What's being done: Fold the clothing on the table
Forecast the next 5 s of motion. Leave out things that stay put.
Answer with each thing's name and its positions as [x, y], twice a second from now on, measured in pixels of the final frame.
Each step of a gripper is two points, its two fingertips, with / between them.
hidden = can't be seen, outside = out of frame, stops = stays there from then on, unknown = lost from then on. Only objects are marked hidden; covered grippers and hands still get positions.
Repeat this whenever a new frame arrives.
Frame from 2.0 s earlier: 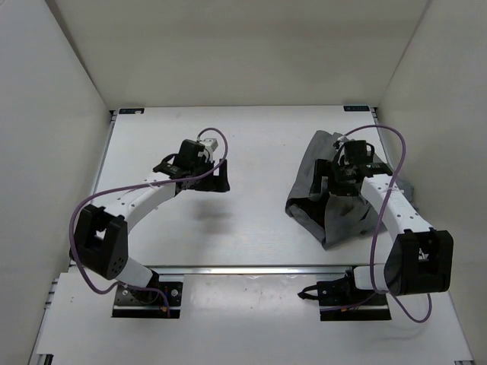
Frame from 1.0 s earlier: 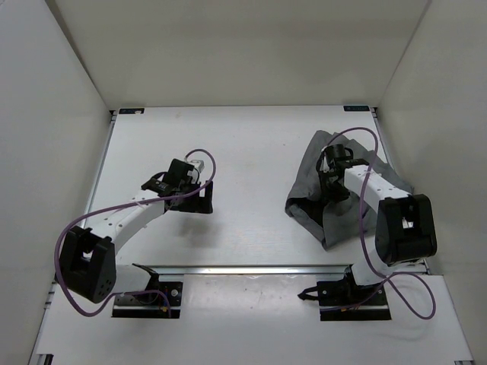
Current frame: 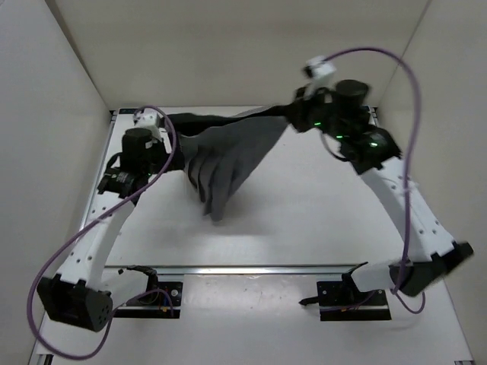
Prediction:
grey pleated skirt: [224, 152] [257, 214] [274, 218] [287, 206] [290, 205] [285, 203] [291, 198] [291, 205] [290, 205] [274, 198] [257, 201]
robot's left gripper: [157, 157]/[185, 153] [194, 165]/[219, 167] [235, 186]/[256, 193] [249, 178]/[269, 186] [238, 178]/[258, 184] [234, 174]/[254, 179] [244, 171]/[263, 175] [243, 172]/[262, 177] [234, 177]/[254, 181] [230, 176]/[250, 179] [204, 159]/[227, 161]
robot's right gripper: [283, 111]/[283, 111] [302, 198]/[302, 198] [328, 178]/[328, 178] [322, 177]/[340, 182] [317, 187]/[332, 193] [313, 185]/[313, 185] [332, 180]/[332, 180] [324, 187]/[342, 194] [328, 169]/[336, 173] [276, 146]/[276, 146] [256, 167]/[270, 165]

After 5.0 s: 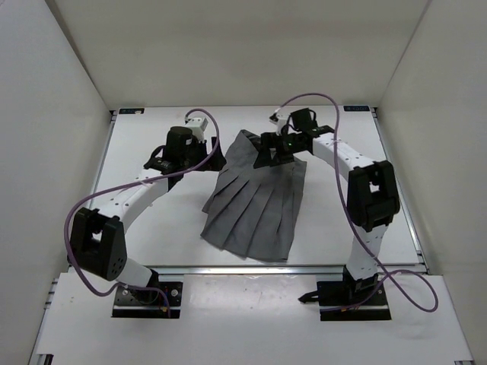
grey pleated skirt: [257, 201] [257, 201] [257, 201] [258, 199] [261, 156] [263, 124] [245, 184] [243, 190] stops
robot's left gripper: [204, 159]/[227, 161] [215, 148]/[236, 149] [228, 145]/[245, 146] [241, 148]/[244, 148] [232, 143]/[233, 143] [228, 111]/[230, 111] [189, 189]/[213, 192] [205, 212]/[225, 220] [212, 222]/[231, 233] [208, 219]/[219, 224] [207, 215]/[208, 215]
robot's right gripper: [256, 167]/[270, 165] [301, 159]/[317, 163] [291, 170]/[305, 173] [304, 168]/[304, 168] [308, 142]/[308, 142] [311, 92]/[311, 92] [287, 207]/[302, 204] [286, 214]/[302, 212] [277, 228]/[294, 222] [276, 234]/[293, 227] [286, 225]/[286, 225]

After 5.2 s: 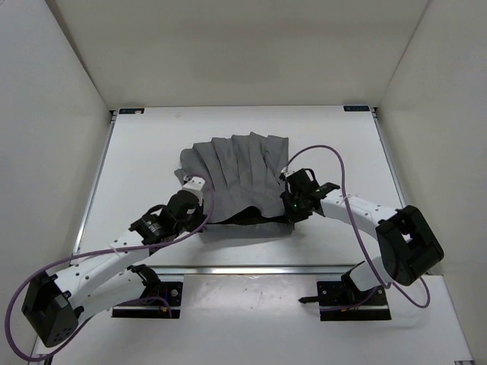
grey pleated skirt: [240, 186] [240, 188] [240, 190] [240, 190] [240, 190] [254, 149] [269, 107] [264, 128] [255, 152] [249, 126] [248, 174]
robot's left gripper: [202, 217]/[203, 217] [191, 216]/[216, 219] [204, 214]/[228, 223] [200, 208]/[218, 217] [208, 212]/[210, 213] [206, 187]/[206, 187] [213, 83]/[213, 83] [196, 170]/[196, 170] [201, 162]/[201, 162] [209, 90]/[209, 90] [191, 157]/[191, 157]
robot's right gripper: [288, 221]/[288, 221] [288, 221]/[296, 218] [287, 222]/[297, 220] [287, 223]/[297, 220] [290, 222]/[291, 222] [296, 184]/[296, 184] [320, 79]/[320, 79] [311, 169]/[311, 169] [295, 148]/[295, 148] [322, 74]/[322, 74] [311, 161]/[311, 161]

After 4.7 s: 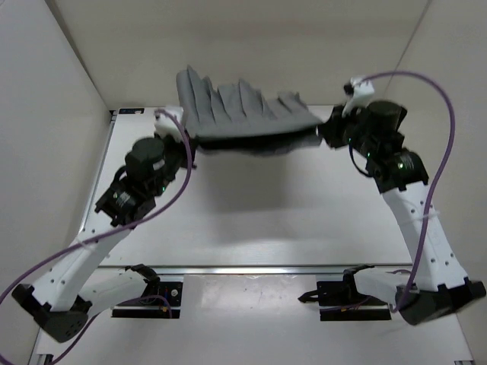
grey pleated skirt: [243, 118] [251, 205] [263, 142] [259, 138] [243, 187] [232, 154] [236, 156] [252, 189] [262, 195] stops
robot's left gripper: [200, 134]/[200, 134] [194, 142]/[194, 142] [214, 101]/[214, 101] [210, 150]/[210, 150] [196, 178]/[196, 178] [198, 153]/[198, 153] [207, 168]/[207, 168] [200, 186]/[200, 186] [203, 168]/[217, 169] [192, 150]/[210, 151] [200, 179]/[218, 180]
robot's right gripper: [321, 127]/[321, 127] [308, 140]/[308, 140] [317, 90]/[317, 90] [315, 150]/[315, 150] [293, 179]/[293, 179] [285, 131]/[285, 131] [298, 170]/[298, 170] [304, 188]/[304, 188] [306, 180]/[307, 180] [304, 160]/[320, 162] [289, 187]/[305, 186]

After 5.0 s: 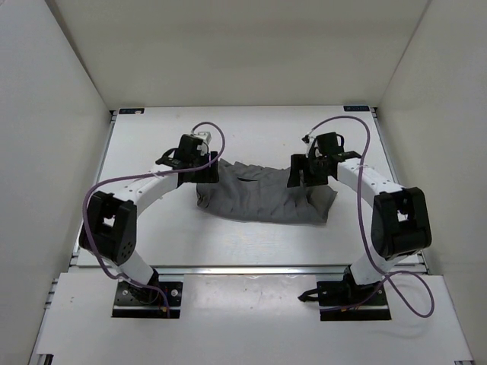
grey pleated skirt: [264, 194] [266, 194] [266, 195] [266, 195] [266, 196] [266, 198] [266, 198] [267, 197] [263, 193] [255, 185] [250, 187]
robot's left gripper: [201, 178]/[218, 178] [210, 185]/[221, 185] [220, 184]/[220, 184] [220, 184]/[220, 184] [215, 200]/[216, 200] [203, 191]/[218, 190] [206, 195]/[219, 194] [216, 204]/[217, 203] [220, 204]/[220, 204] [228, 195]/[228, 195] [232, 193]/[232, 193]
robot's right gripper: [289, 186]/[304, 185] [298, 193]/[300, 193] [308, 192]/[308, 192] [309, 195]/[312, 196] [309, 168]/[323, 170] [311, 194]/[333, 197] [310, 199]/[331, 202] [317, 200]/[321, 200] [312, 189]/[312, 189] [272, 170]/[272, 170] [244, 177]/[244, 176]

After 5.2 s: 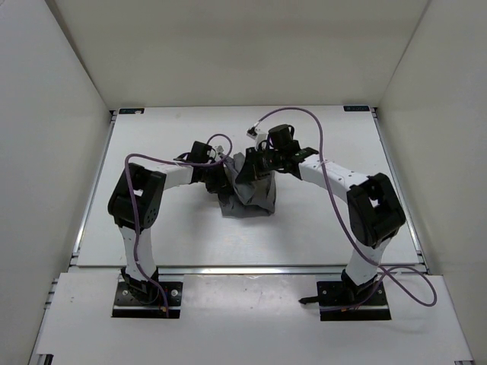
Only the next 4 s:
robot's left gripper: [233, 193]/[233, 193] [224, 193]/[229, 191] [215, 165]/[222, 162] [239, 176]/[243, 176] [223, 192]/[225, 192] [215, 180]/[224, 179] [228, 204]/[228, 204] [217, 200]/[232, 199] [182, 194]/[208, 194]
robot's right gripper: [236, 182]/[237, 182] [232, 176]/[243, 174] [257, 174]/[257, 174] [248, 187]/[248, 187] [262, 194]/[262, 194] [262, 181]/[265, 180] [271, 199]/[271, 199] [274, 200]/[277, 200] [300, 193]/[318, 194]

